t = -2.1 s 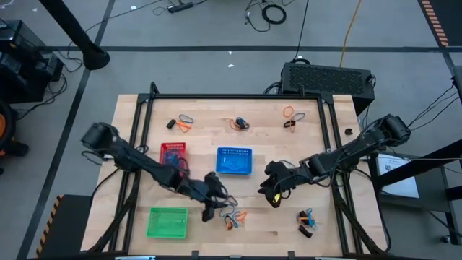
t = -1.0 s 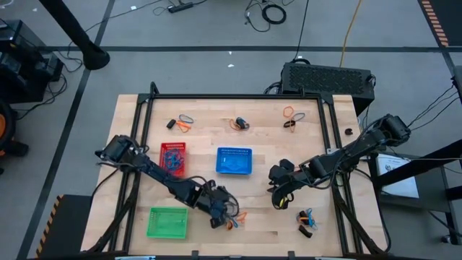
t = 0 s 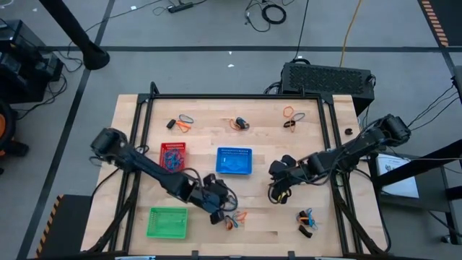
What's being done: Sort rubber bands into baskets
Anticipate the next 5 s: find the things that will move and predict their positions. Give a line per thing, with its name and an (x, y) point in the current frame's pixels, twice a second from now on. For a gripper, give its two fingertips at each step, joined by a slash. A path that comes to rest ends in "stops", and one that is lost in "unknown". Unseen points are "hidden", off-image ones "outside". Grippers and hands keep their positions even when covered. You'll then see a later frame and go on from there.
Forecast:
robot's left gripper: (229, 199)/(229, 200) (196, 167)/(196, 167) (167, 154)/(167, 154) (168, 159)/(168, 159) (167, 158)/(171, 161) (183, 146)/(187, 150) (193, 129)/(197, 132) (188, 123)/(192, 125) (189, 120)/(193, 123) (190, 122)/(194, 125) (197, 122)/(197, 122)
robot's right gripper: (270, 184)/(272, 179) (279, 172)/(283, 168) (278, 169)/(283, 166) (280, 166)/(284, 163) (284, 163)/(288, 161) (282, 168)/(287, 166) (282, 167)/(287, 165) (284, 169)/(288, 167) (285, 169)/(286, 169) stops

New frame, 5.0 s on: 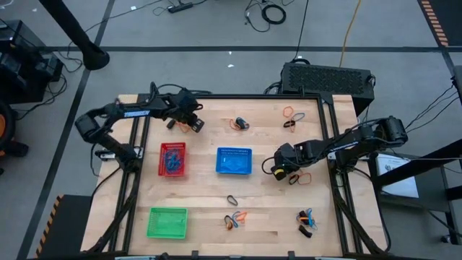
blue rubber band: hidden hidden hidden hidden (263, 156) (258, 153) (257, 157) (258, 162) (258, 167) (259, 171) (258, 171)
robot's left gripper: (198, 121)/(198, 121) (187, 135)/(187, 135) (174, 159)/(174, 159) (172, 164)/(172, 164) (174, 163)/(176, 166) (184, 161)/(187, 165) (216, 148)/(215, 153) (235, 163)/(232, 171) (255, 161)/(252, 169) (260, 162)/(257, 170) (259, 164)/(258, 165)
robot's right gripper: (285, 169)/(285, 169) (284, 168)/(284, 168) (282, 166)/(282, 166) (277, 163)/(277, 163) (263, 158)/(263, 158) (256, 153)/(256, 153) (255, 158)/(255, 158) (257, 166)/(257, 166) (257, 168)/(257, 168) stops

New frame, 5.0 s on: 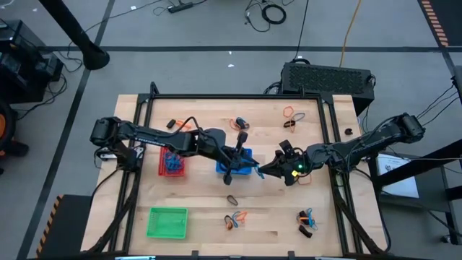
blue rubber band: (258, 171) (255, 170) hidden hidden (174, 164) (173, 163) hidden hidden (173, 161) stops
blue rubber band: (310, 217) (310, 217) (310, 217) (310, 217) (310, 217) (310, 217) (310, 217) (310, 217) (309, 215) (300, 207) (278, 191)
robot's left gripper: (259, 164)/(258, 166) (256, 164)/(256, 164) (213, 162)/(213, 162) (181, 153)/(181, 154) (175, 153)/(175, 153) (176, 153)/(176, 153) (176, 156)/(176, 156) (177, 154)/(178, 157) (182, 148)/(183, 156) (224, 153)/(222, 161) (251, 167)/(248, 173)
robot's right gripper: (258, 170)/(258, 170) (257, 169)/(257, 168) (261, 182)/(260, 179) (268, 201)/(268, 198) (294, 207)/(298, 204) (306, 211)/(311, 208) (308, 212)/(312, 209) (311, 212)/(312, 211) (311, 210)/(311, 210) (299, 202)/(299, 202) (277, 184)/(277, 184)

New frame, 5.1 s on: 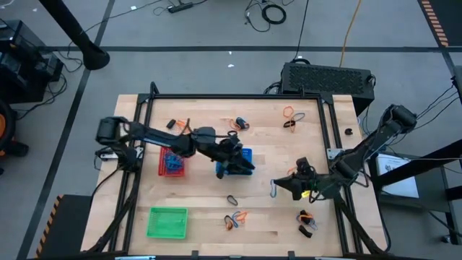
blue rubber band: (273, 188) (266, 170) (263, 167) (262, 166) (262, 166) (263, 166) hidden hidden hidden hidden hidden
robot's left gripper: (254, 169)/(252, 175) (261, 172)/(259, 177) (264, 168)/(262, 173) (264, 165)/(264, 171) (264, 168)/(264, 168) (258, 165)/(258, 165) (211, 151)/(211, 151) (168, 148)/(168, 148) (162, 156)/(162, 156) (171, 155)/(171, 155) (175, 156)/(175, 156)
robot's right gripper: (274, 181)/(274, 181) (266, 164)/(266, 164) (264, 159)/(264, 158) (263, 159)/(263, 159) (263, 159)/(263, 159) (263, 157)/(264, 155) (277, 138)/(282, 137) (283, 129)/(289, 128) (294, 121)/(301, 121) (297, 114)/(303, 116) (297, 120)/(301, 121)

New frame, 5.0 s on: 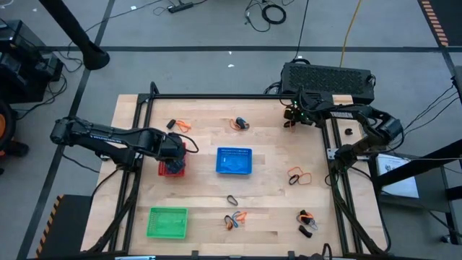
blue rubber band: hidden hidden hidden hidden hidden (252, 149) (248, 150) (244, 151) hidden (195, 152) hidden
robot's left gripper: (175, 156)/(175, 156) (175, 154)/(178, 158) (186, 153)/(190, 159) (231, 149)/(231, 155) (249, 153)/(248, 157) (250, 152)/(249, 156) (249, 154)/(249, 156) (249, 155)/(249, 155) (230, 159)/(230, 159) (182, 160)/(182, 160) (173, 165)/(173, 165)
robot's right gripper: (297, 120)/(301, 121) (299, 118)/(299, 118) (301, 102)/(301, 102) (277, 111)/(277, 111) (260, 138)/(260, 138) (252, 150)/(252, 150) (247, 152)/(247, 152) (246, 152)/(247, 151) (245, 149)/(248, 146) (243, 150)/(246, 145) (260, 197)/(258, 189)

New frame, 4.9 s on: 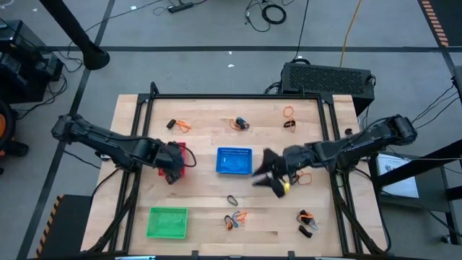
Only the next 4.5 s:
blue rubber band: (311, 223) (311, 223) hidden hidden hidden hidden hidden (299, 220) (271, 196) (261, 185)
robot's left gripper: (174, 164)/(174, 164) (173, 166)/(173, 166) (173, 166)/(173, 166) (173, 163)/(173, 163) (173, 162)/(174, 164) (173, 161)/(175, 166) (191, 161)/(192, 167) (222, 178)/(221, 184) (246, 182)/(243, 188) (251, 175)/(249, 181)
robot's right gripper: (253, 186)/(251, 178) (298, 222)/(302, 216) (314, 222)/(318, 216) (312, 232)/(316, 224) (315, 233)/(318, 226) (320, 232)/(320, 231) (320, 236)/(320, 236) (302, 227)/(302, 227) (272, 204)/(272, 204) (263, 190)/(263, 190)

